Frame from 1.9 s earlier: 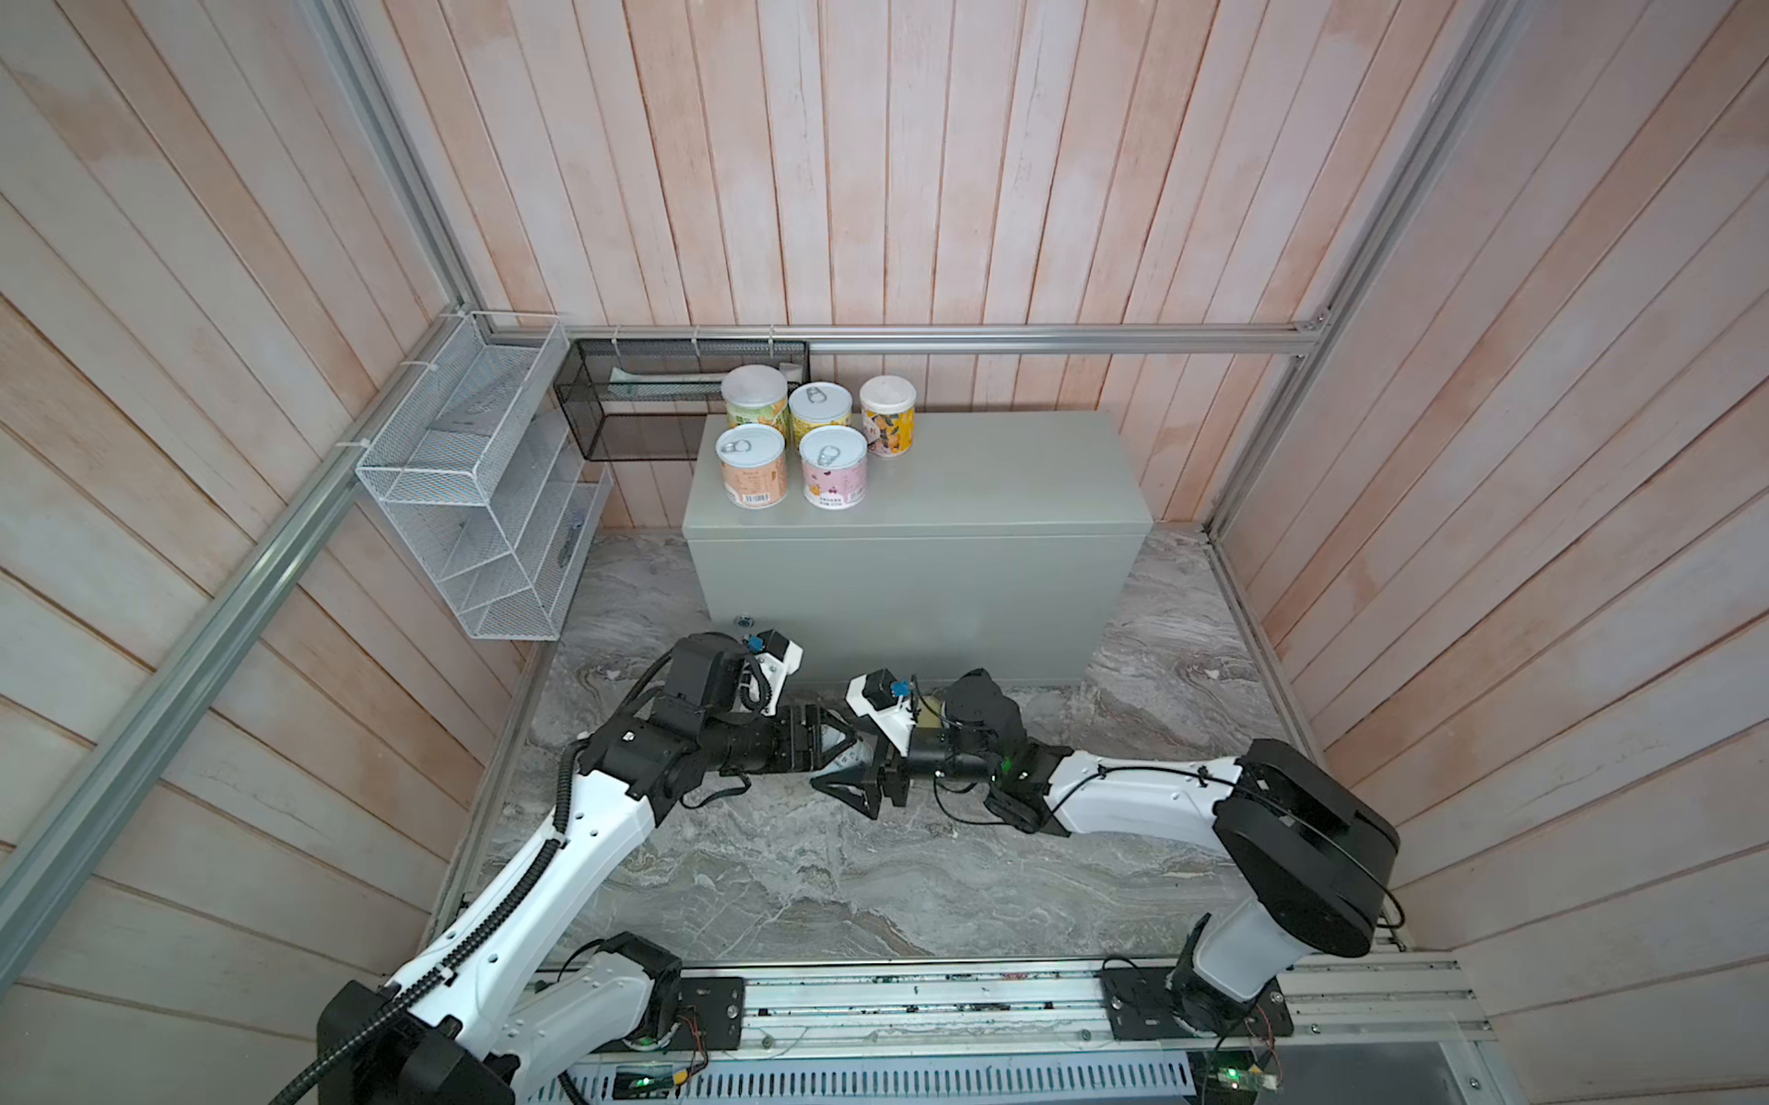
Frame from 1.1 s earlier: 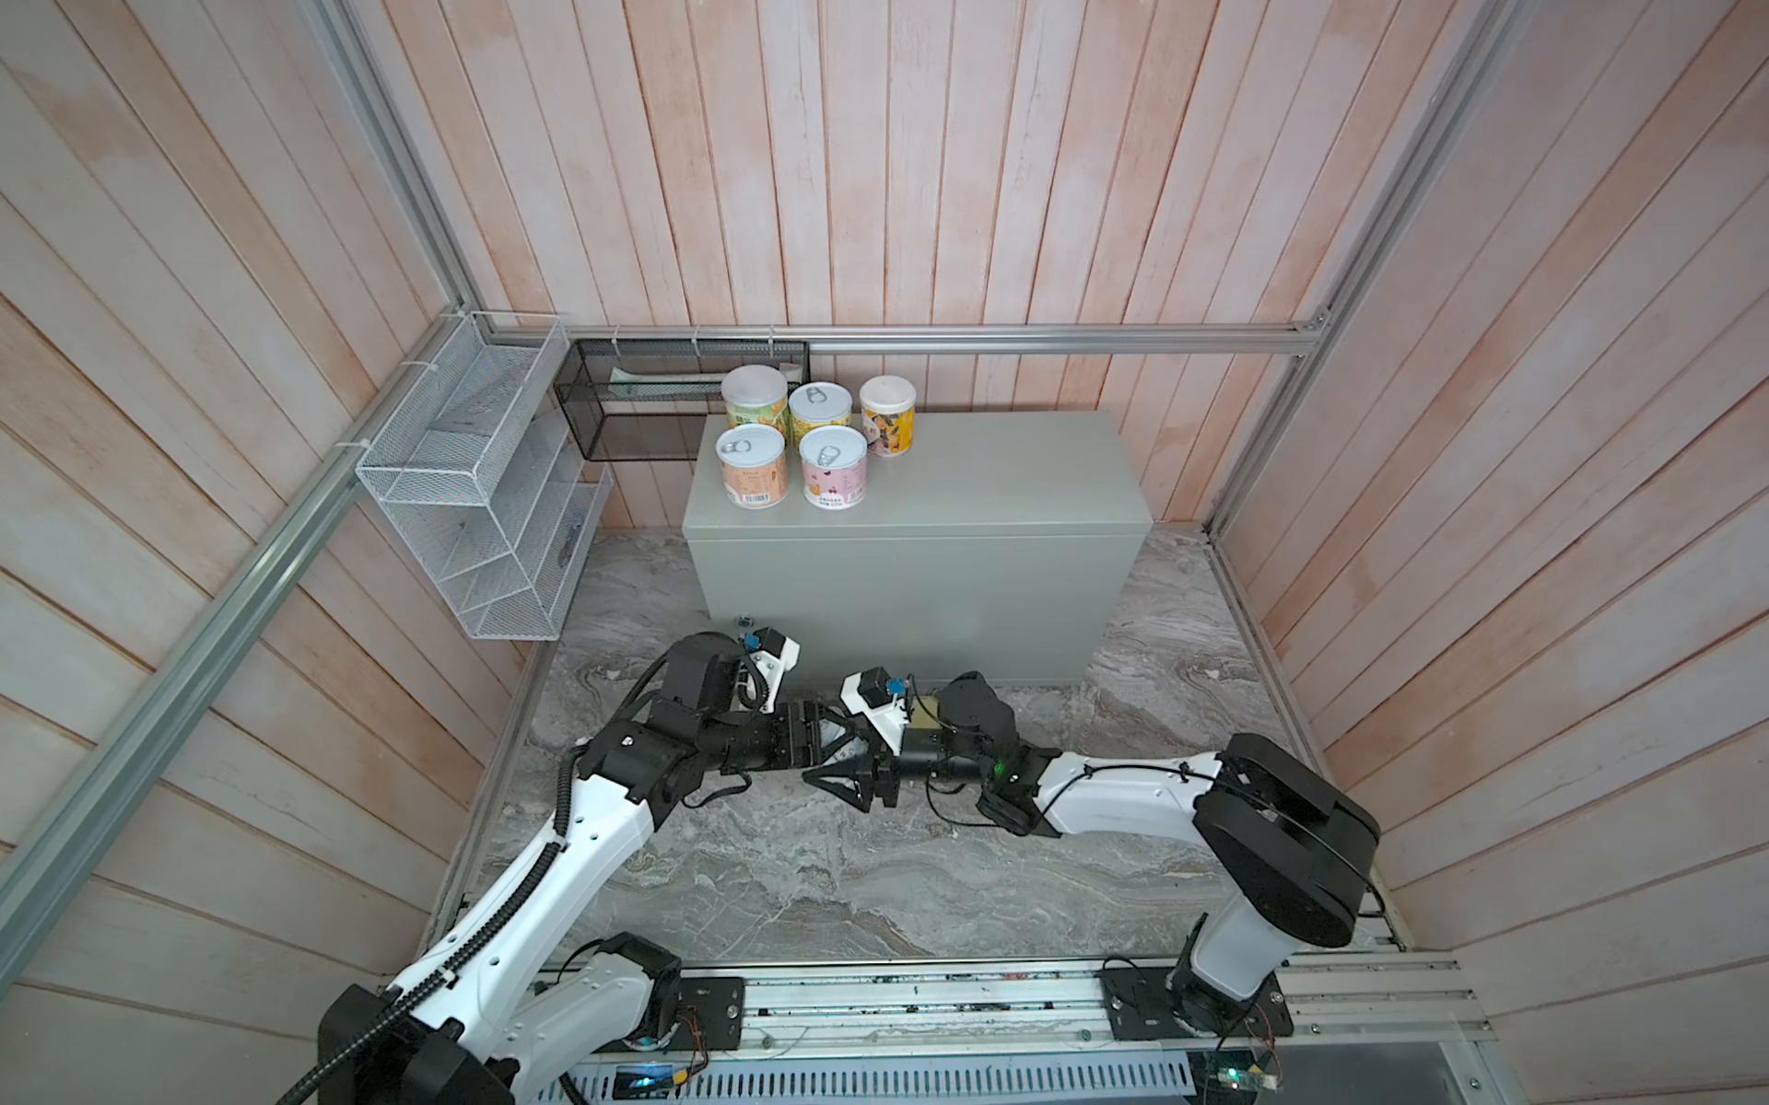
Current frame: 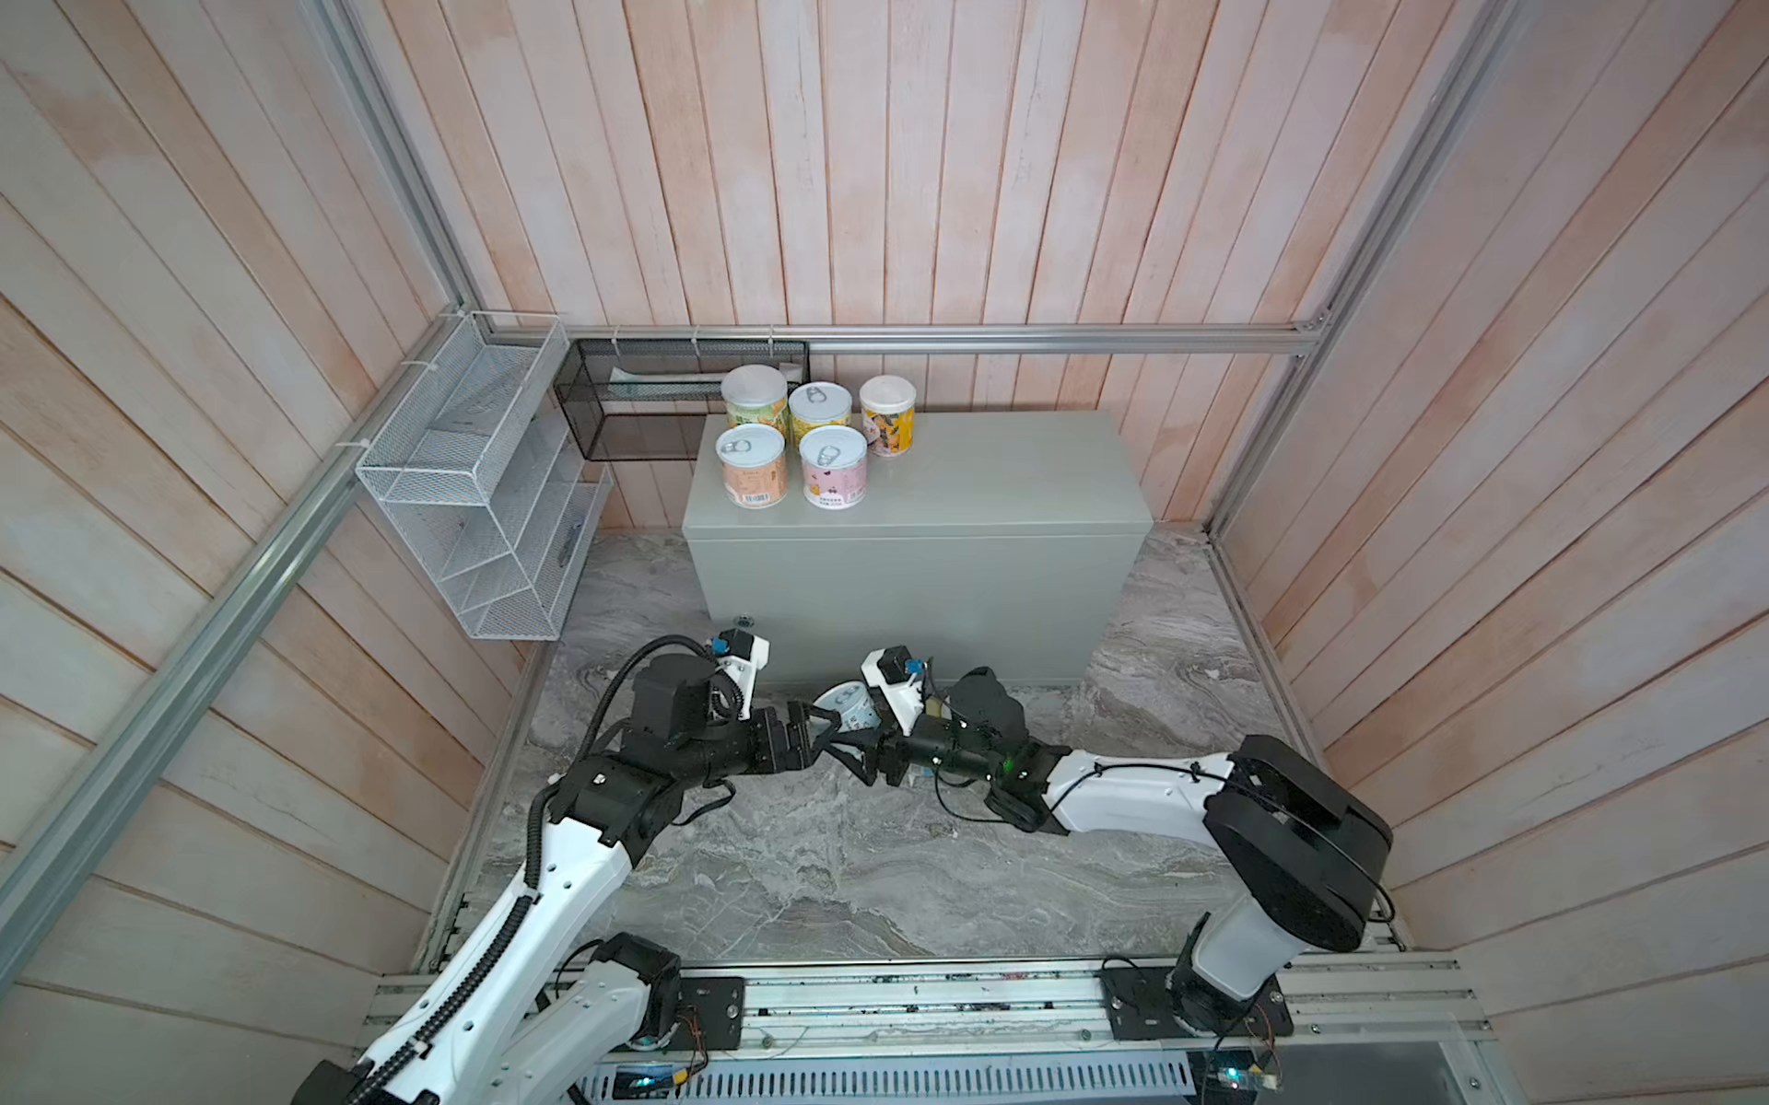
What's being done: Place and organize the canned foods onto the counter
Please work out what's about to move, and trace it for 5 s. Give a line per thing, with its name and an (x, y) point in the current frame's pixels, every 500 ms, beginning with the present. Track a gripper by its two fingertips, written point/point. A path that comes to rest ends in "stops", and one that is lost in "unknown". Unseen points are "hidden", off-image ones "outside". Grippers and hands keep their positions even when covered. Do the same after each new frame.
light blue patterned can: (849, 721) (876, 710) (931, 701) (978, 641) (977, 538) (962, 485) (942, 469) (927, 468) (913, 465) stops
robot's left gripper: (784, 726)/(839, 722) (768, 732)/(825, 729) (769, 740)/(823, 739) (797, 741)/(847, 759) (809, 742)/(860, 768) stops
robot's right gripper: (818, 740)/(844, 702) (847, 725)/(879, 689) (901, 719)/(938, 684) (941, 654)/(981, 618) (930, 556)/(968, 521) (928, 484)/(966, 455) (908, 474)/(946, 447) (892, 478)/(932, 451) (879, 474)/(919, 446) (869, 466)/(914, 434) (878, 475)/(931, 438)

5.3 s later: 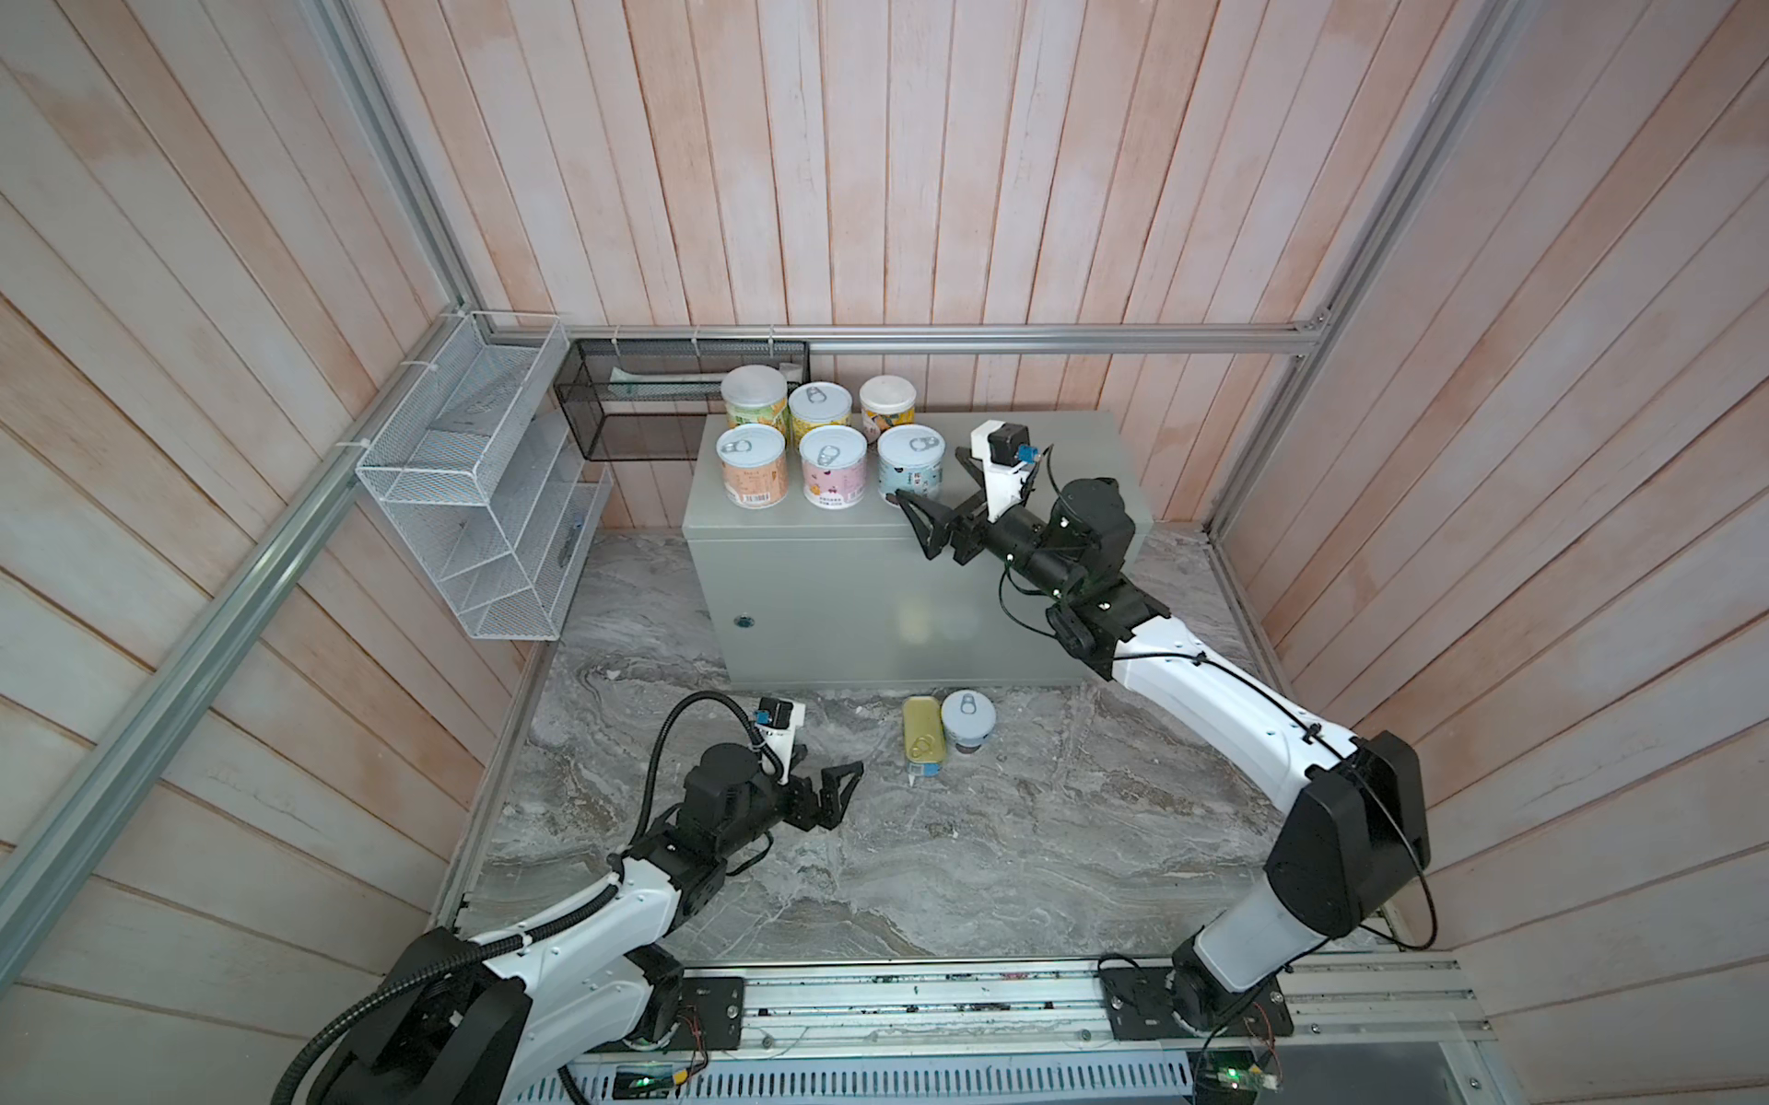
robot's left gripper: (808, 749)/(861, 769) (808, 752)/(862, 771) (808, 751)/(862, 771) (809, 751)/(863, 771) (809, 751)/(863, 771) (805, 746)/(861, 763) (820, 748)/(881, 754) (861, 749)/(927, 760) (881, 738)/(947, 754) (881, 739)/(945, 757) (894, 732)/(947, 747)
robot's right gripper: (896, 494)/(953, 454) (930, 502)/(984, 468) (935, 472)/(977, 450) (934, 458)/(979, 441) (932, 480)/(983, 458) (1036, 585)/(1110, 556) (1047, 686)/(1113, 665) (1043, 730)/(1100, 709) (1046, 740)/(1102, 723) stops

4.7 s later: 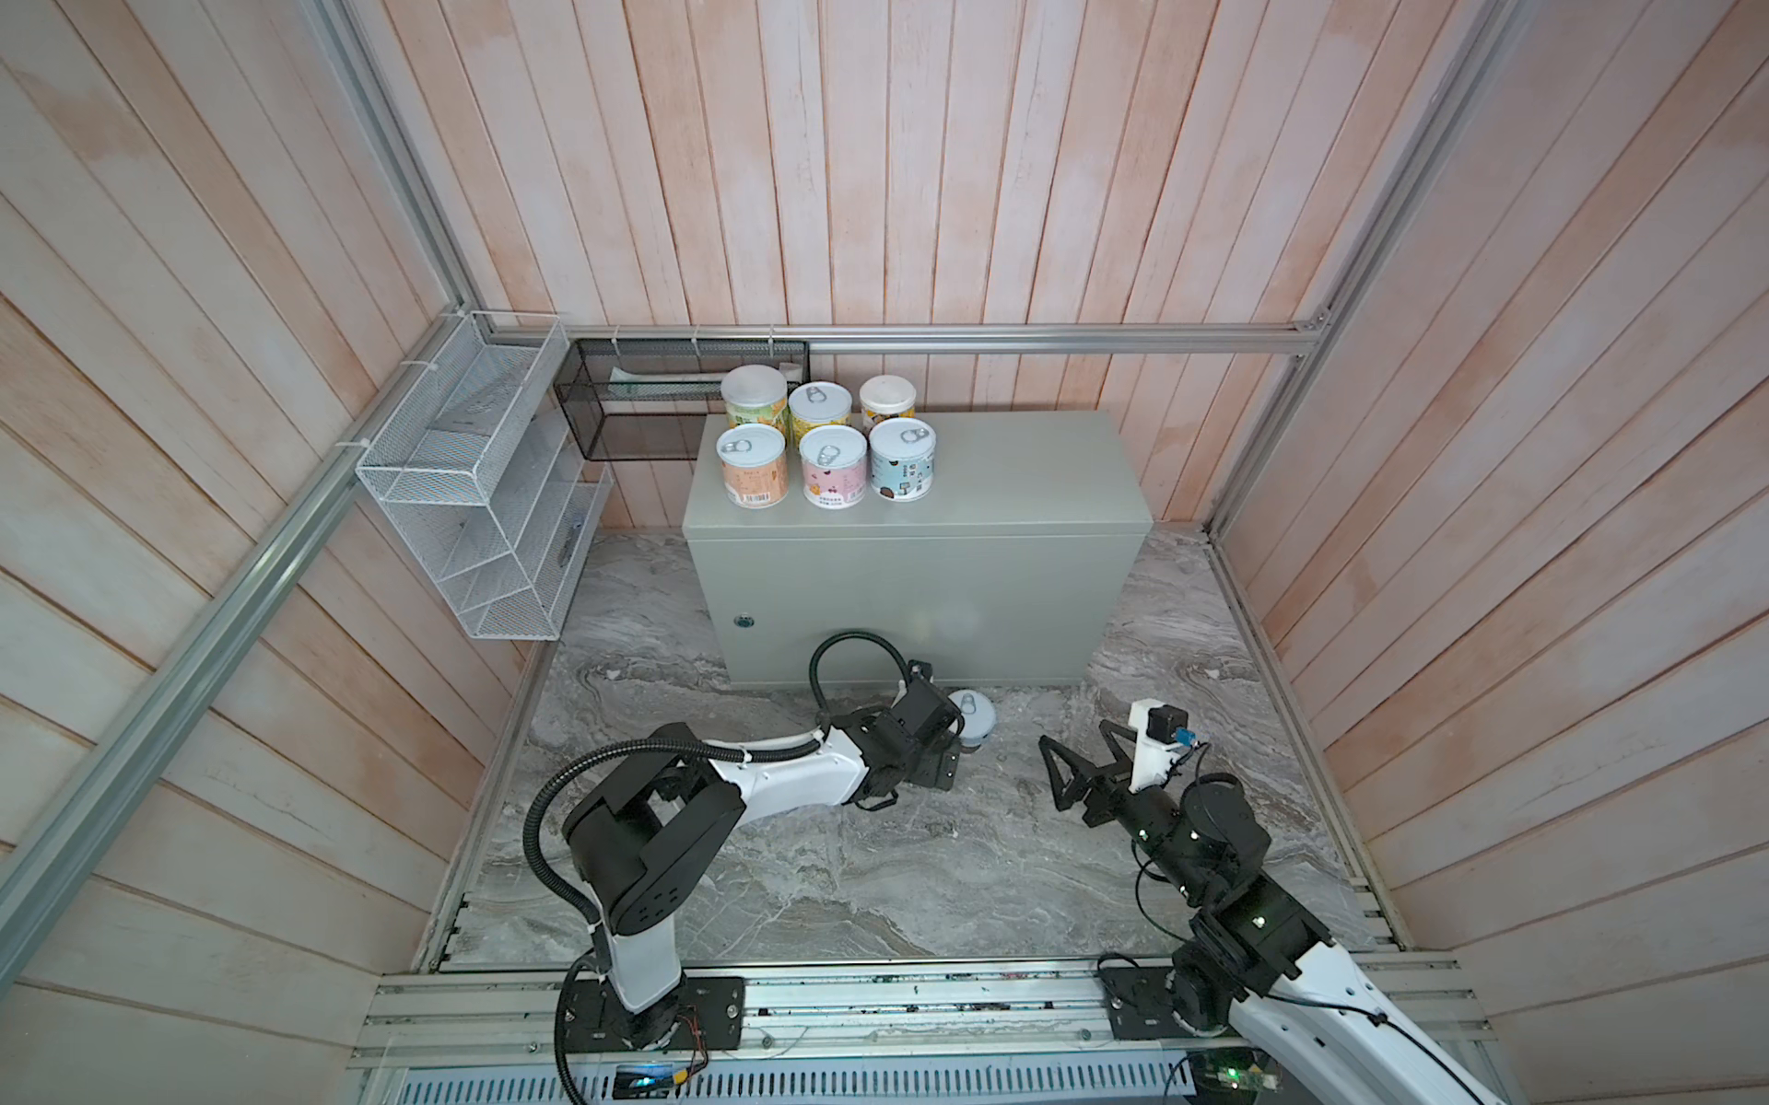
blue rectangular tin with gold lid: hidden hidden hidden hidden hidden (874, 790) (867, 790) (872, 779) (887, 767) (901, 754) (905, 755)
robot's left gripper: (883, 737)/(947, 754) (896, 734)/(943, 748) (898, 740)/(934, 751) (875, 770)/(911, 778) (846, 793)/(902, 800) (861, 758)/(898, 765) (848, 757)/(885, 762) (861, 749)/(898, 748) (876, 740)/(913, 735) (890, 717)/(926, 711) (892, 720)/(928, 713)
robot's right gripper: (1043, 739)/(1101, 725) (1044, 738)/(1101, 725) (1037, 747)/(1092, 732) (1039, 760)/(1091, 746) (1032, 764)/(1084, 752) (1030, 769)/(1076, 756) (989, 821)/(1031, 787) (956, 846)/(999, 801) (919, 822)/(962, 774) (894, 808)/(937, 759) (885, 785)/(929, 743)

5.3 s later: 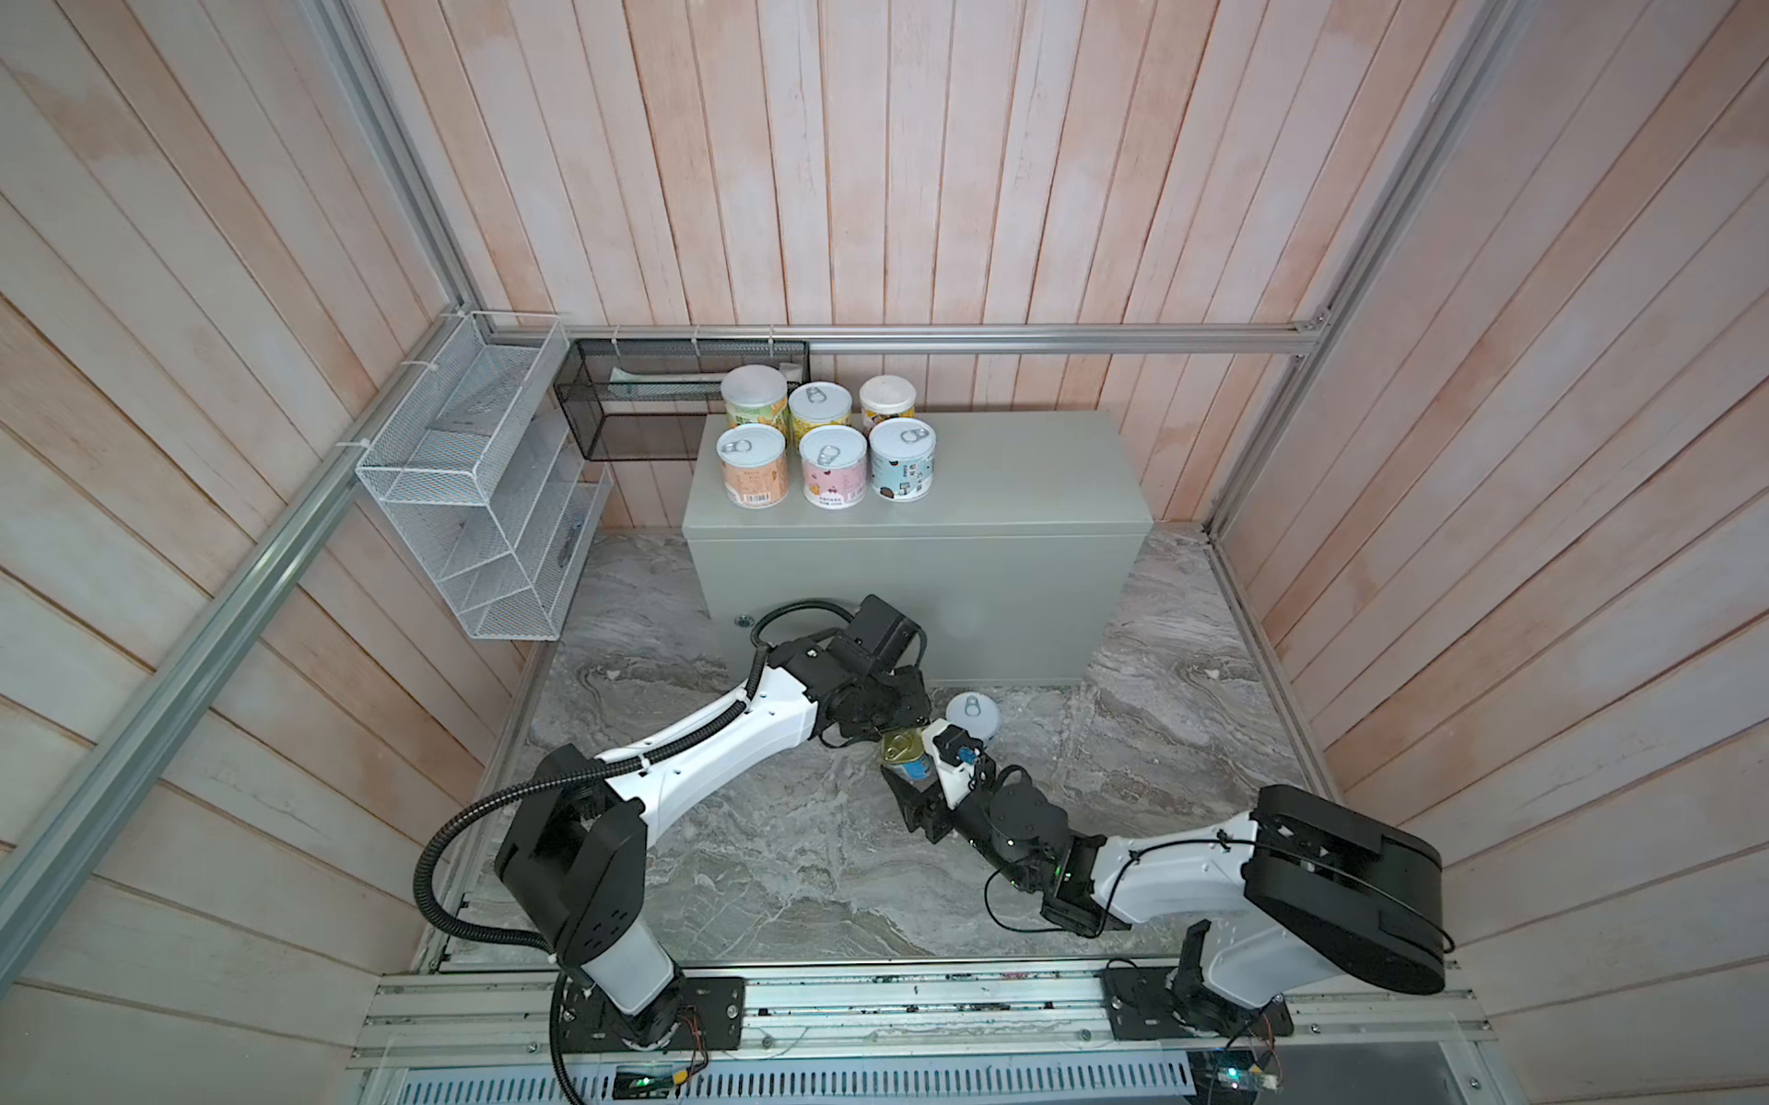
blue rectangular tin with gold lid: (907, 757) (907, 757) (912, 757) (920, 756) (934, 753) (945, 736) (971, 703) (1019, 665) (1061, 627) (1093, 578) (1103, 528)
robot's left gripper: (892, 717)/(929, 709) (890, 717)/(926, 707) (894, 718)/(930, 705) (888, 730)/(949, 706) (851, 752)/(910, 723) (804, 778)/(861, 746) (785, 791)/(843, 763) (784, 793)/(842, 769) (785, 794)/(842, 771) (785, 791)/(843, 771) (776, 774)/(835, 757)
robot's right gripper: (882, 769)/(927, 732) (885, 759)/(923, 734) (890, 760)/(927, 736) (904, 762)/(938, 742) (913, 766)/(946, 747) (923, 759)/(954, 742) (951, 698)/(985, 683) (1023, 677)/(1058, 663) (1053, 634)/(1094, 616) (1082, 595)/(1127, 578) (1092, 551)/(1141, 537)

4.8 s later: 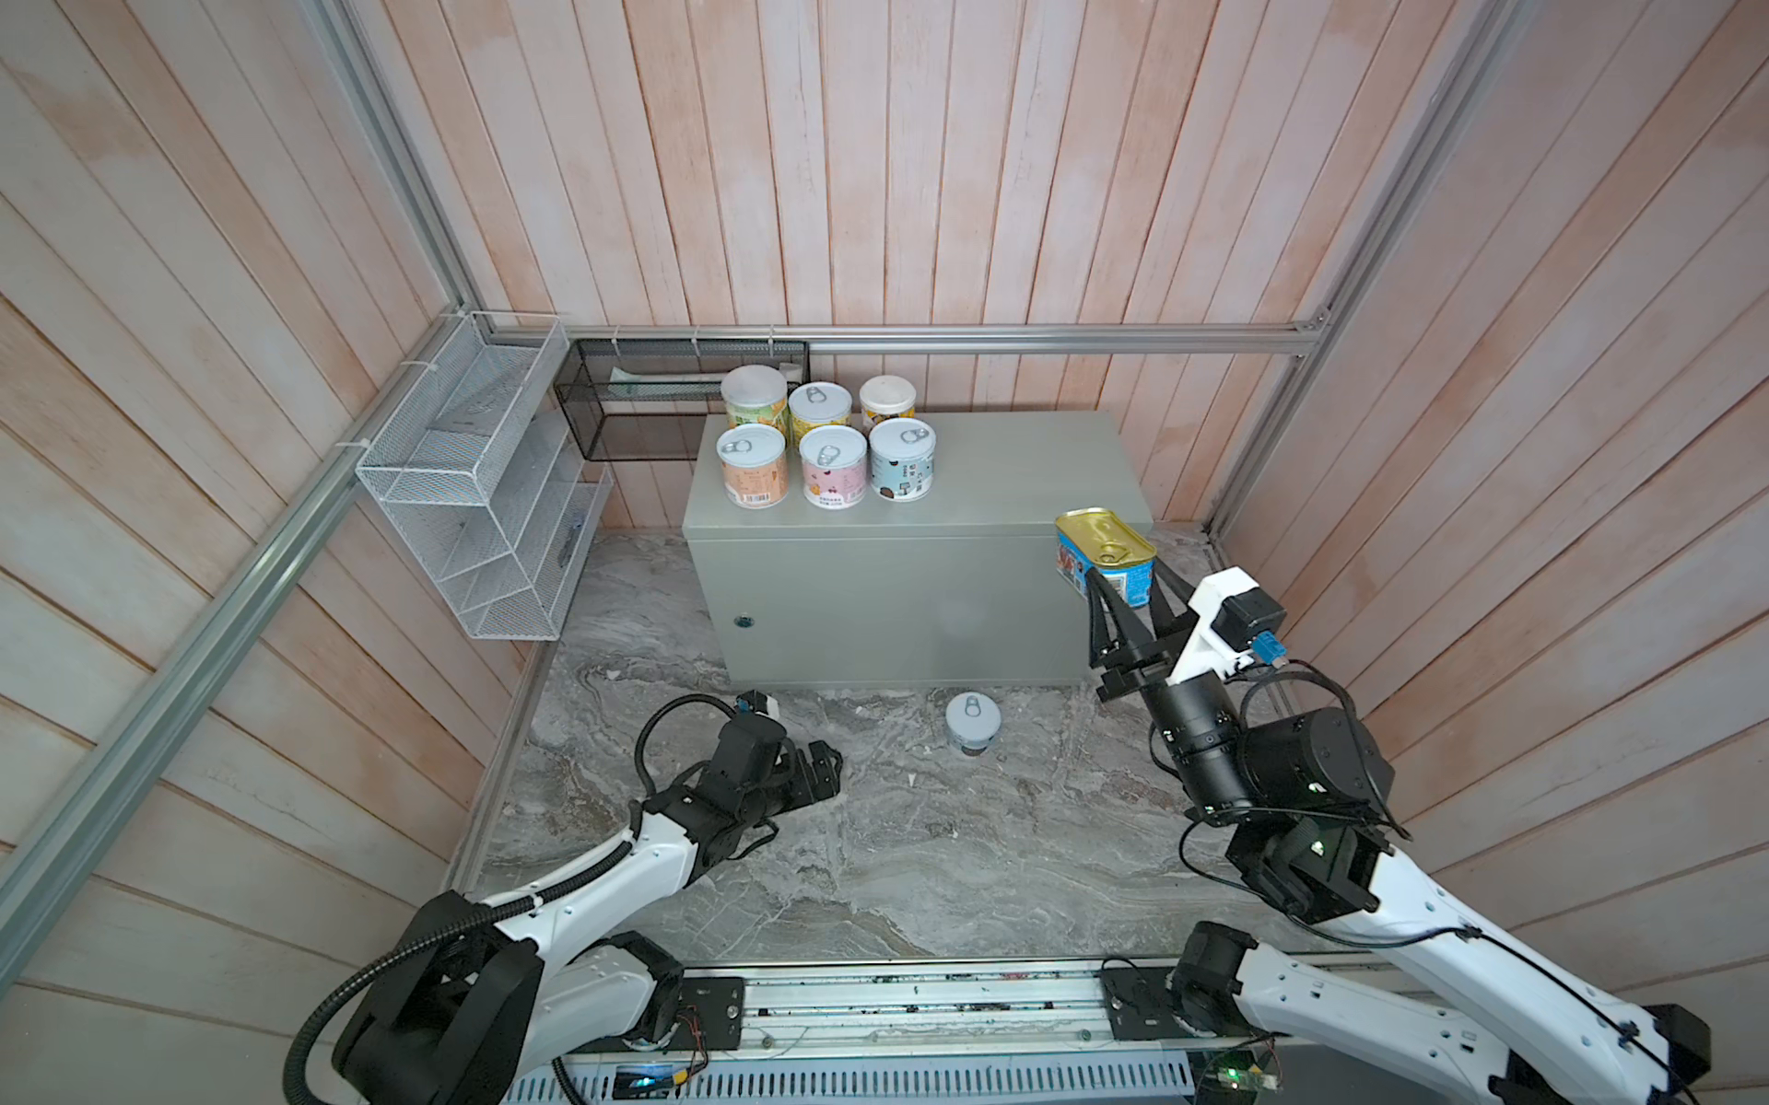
blue rectangular tin with gold lid: (1106, 555) (1100, 486) (1059, 425) (1003, 434) (965, 425) stops
robot's left gripper: (781, 778)/(839, 759) (772, 771)/(831, 754) (762, 774)/(822, 757) (752, 777)/(814, 759) (752, 780)/(814, 762) (757, 777)/(819, 763) (788, 764)/(849, 763) (866, 737)/(926, 749) (936, 724)/(998, 746) (945, 714)/(1008, 736) (952, 716)/(1001, 734)
robot's right gripper: (1091, 570)/(1139, 555) (1083, 498)/(1132, 484) (1042, 427)/(1083, 416) (990, 431)/(1024, 420) (950, 427)/(983, 414) (944, 432)/(1004, 411) (1026, 524)/(1099, 487) (1061, 707)/(1121, 678) (1074, 735)/(1129, 717) (1080, 737)/(1135, 726) (1082, 740)/(1130, 731)

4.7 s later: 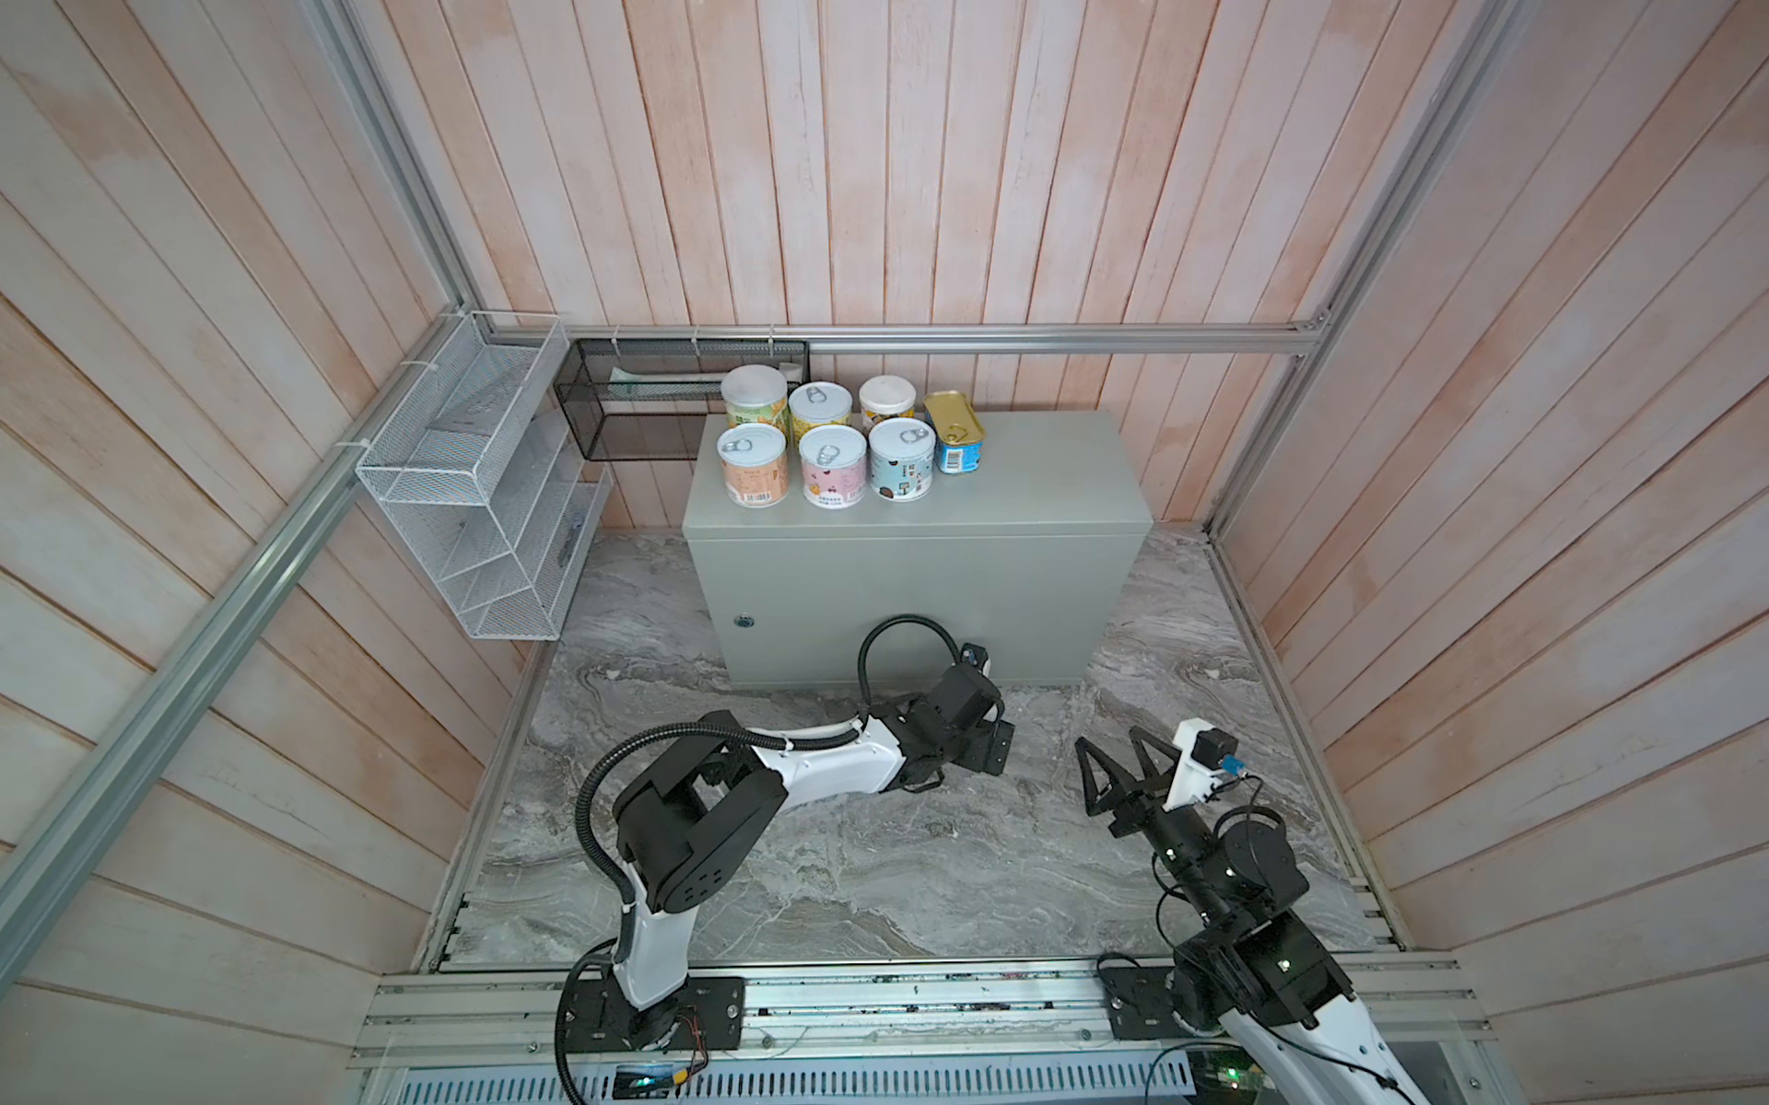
pale teal can with white lid: hidden hidden (967, 738) (950, 734) (932, 729) (930, 724) (928, 716) (937, 712) (943, 707) (955, 681) (983, 604)
robot's left gripper: (944, 716)/(1005, 738) (953, 715)/(999, 733) (944, 724)/(991, 742) (927, 727)/(975, 739) (906, 721)/(955, 731) (905, 719)/(954, 730) (903, 714)/(952, 724) (912, 710)/(959, 719) (921, 706)/(966, 715) (911, 696)/(970, 704) (861, 699)/(923, 704)
robot's right gripper: (1081, 740)/(1131, 731) (1081, 741)/(1130, 733) (1068, 749)/(1122, 738) (1027, 772)/(1077, 750) (982, 771)/(1028, 731) (960, 744)/(1002, 695) (944, 737)/(980, 684) (928, 737)/(956, 682) (919, 732)/(938, 685) (928, 707)/(955, 670) (963, 692)/(996, 658)

